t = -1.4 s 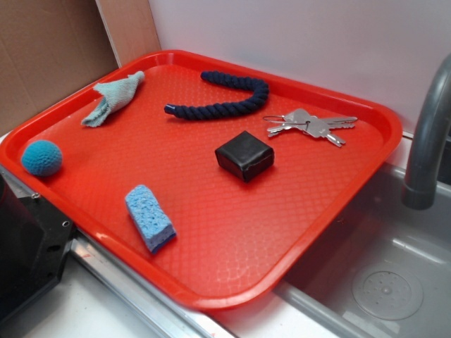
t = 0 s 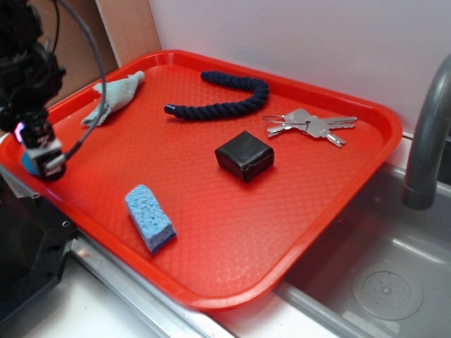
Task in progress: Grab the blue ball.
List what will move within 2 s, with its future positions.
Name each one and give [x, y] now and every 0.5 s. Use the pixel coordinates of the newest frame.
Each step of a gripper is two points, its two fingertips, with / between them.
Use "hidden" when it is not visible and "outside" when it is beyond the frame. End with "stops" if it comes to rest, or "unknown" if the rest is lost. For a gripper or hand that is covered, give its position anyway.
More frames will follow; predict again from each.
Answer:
blue crocheted ball: [42, 158] [38, 155] [35, 152] [41, 153] [40, 137]
robot's right gripper: [32, 145]/[55, 172] [25, 138]/[55, 159] [23, 146]/[58, 173] [35, 149]/[56, 163] [42, 117]/[57, 126]

